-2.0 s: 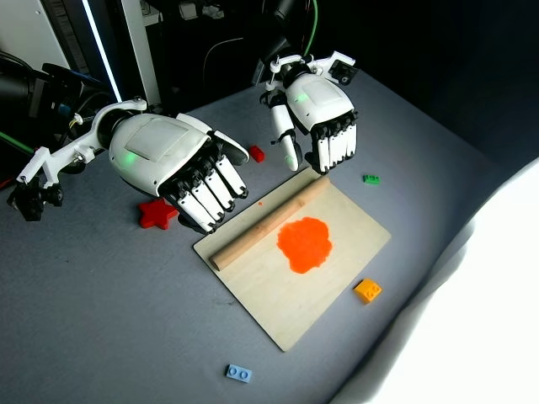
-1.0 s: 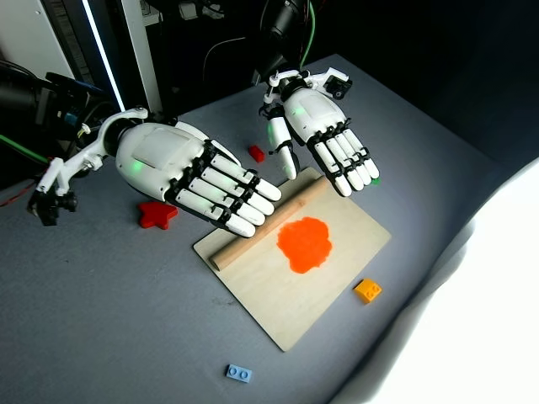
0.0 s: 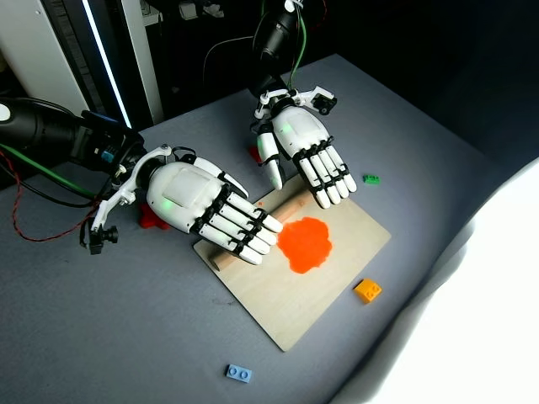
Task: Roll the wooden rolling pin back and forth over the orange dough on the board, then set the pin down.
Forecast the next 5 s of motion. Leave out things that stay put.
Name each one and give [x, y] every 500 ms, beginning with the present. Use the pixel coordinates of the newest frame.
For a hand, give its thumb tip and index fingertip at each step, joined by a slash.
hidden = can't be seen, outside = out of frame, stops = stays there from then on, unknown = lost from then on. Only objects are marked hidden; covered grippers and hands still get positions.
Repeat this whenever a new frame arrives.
wooden rolling pin: [271, 222] [271, 222] [271, 222] [271, 222] [272, 223] [275, 225] [277, 227] [277, 227] [284, 233] [287, 236] [293, 240]
left robot hand: [247, 197]/[280, 229] [252, 208]/[286, 240] [256, 209]/[290, 241] [261, 210]/[294, 242] [264, 212]/[297, 244] [267, 215]/[299, 247] [269, 218]/[302, 250] [272, 220]/[304, 253] [275, 226]/[308, 259] [279, 230]/[312, 264] [280, 237]/[312, 273]
right robot hand: [279, 189]/[326, 207] [280, 194]/[325, 212] [280, 196]/[325, 215] [280, 199]/[326, 217] [280, 202]/[327, 220] [282, 205]/[328, 223] [283, 208]/[330, 226] [285, 210]/[332, 229] [289, 213]/[336, 232] [291, 216]/[339, 235] [293, 220]/[341, 239]

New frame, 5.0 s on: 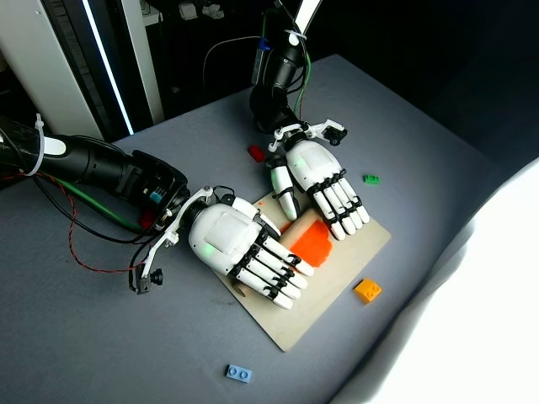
wooden rolling pin: [293, 240] [297, 243] [300, 245] [303, 247] [306, 249] [309, 253] [312, 255] [319, 263] [326, 269] stops
left robot hand: [280, 237]/[312, 273] [282, 241]/[314, 278] [285, 246]/[317, 284] [288, 249]/[319, 289] [289, 252]/[321, 294] [291, 255]/[324, 298] [293, 261]/[325, 305] [296, 265]/[329, 311] stops
right robot hand: [293, 220]/[341, 239] [296, 224]/[344, 243] [299, 226]/[349, 246] [301, 229]/[351, 249] [303, 233]/[353, 253] [305, 237]/[356, 259] [307, 241]/[358, 263] [307, 243]/[359, 266] [309, 245]/[360, 268] [310, 246]/[360, 271] [311, 247]/[360, 274]

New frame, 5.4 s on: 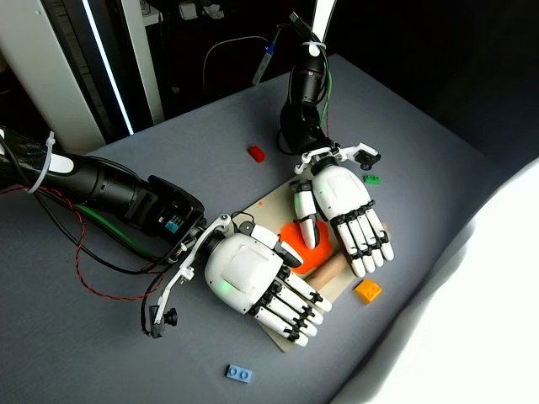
wooden rolling pin: [328, 272] [327, 271] [324, 269] [322, 267] [319, 265] [316, 262] [312, 260] [306, 254] [299, 248] [293, 242] [287, 237]
left robot hand: [302, 263]/[330, 309] [296, 263]/[324, 306] [294, 261]/[322, 305] [294, 261]/[321, 305] [291, 259]/[318, 303] [286, 253]/[314, 296] [282, 248]/[309, 290] [278, 242]/[304, 282] [275, 237]/[301, 277] [272, 234]/[298, 272] [268, 230]/[295, 268]
right robot hand: [312, 247]/[360, 276] [317, 251]/[366, 279] [317, 250]/[365, 279] [316, 246]/[362, 275] [315, 245]/[362, 274] [313, 242]/[359, 271] [312, 239]/[357, 269] [307, 232]/[351, 262] [303, 226]/[345, 256] [298, 220]/[339, 250] [294, 215]/[334, 244]

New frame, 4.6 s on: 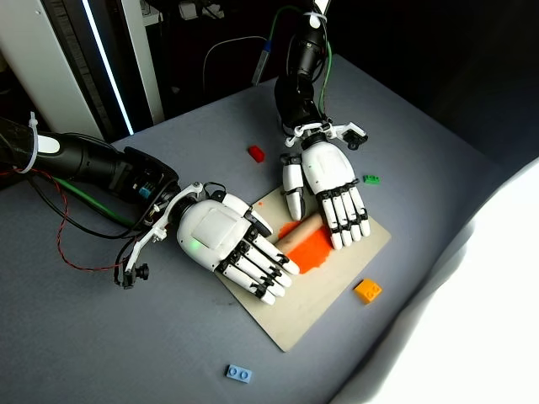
wooden rolling pin: [291, 241] [286, 236] [282, 233] [280, 231] [276, 228] [273, 225] stops
left robot hand: [271, 233]/[297, 271] [268, 229]/[295, 267] [264, 226]/[290, 264] [262, 224]/[287, 263] [262, 223]/[287, 260] [262, 221]/[286, 258] [268, 220]/[295, 259] [275, 220]/[304, 259] [278, 218]/[307, 258] [263, 216]/[288, 252] [249, 214]/[270, 247]
right robot hand: [297, 219]/[338, 248] [293, 214]/[334, 243] [293, 210]/[332, 238] [293, 205]/[331, 233] [290, 201]/[327, 230] [288, 199]/[325, 227] [295, 198]/[334, 228] [302, 197]/[343, 228] [306, 194]/[347, 225] [301, 180]/[334, 209] [295, 167]/[320, 194]

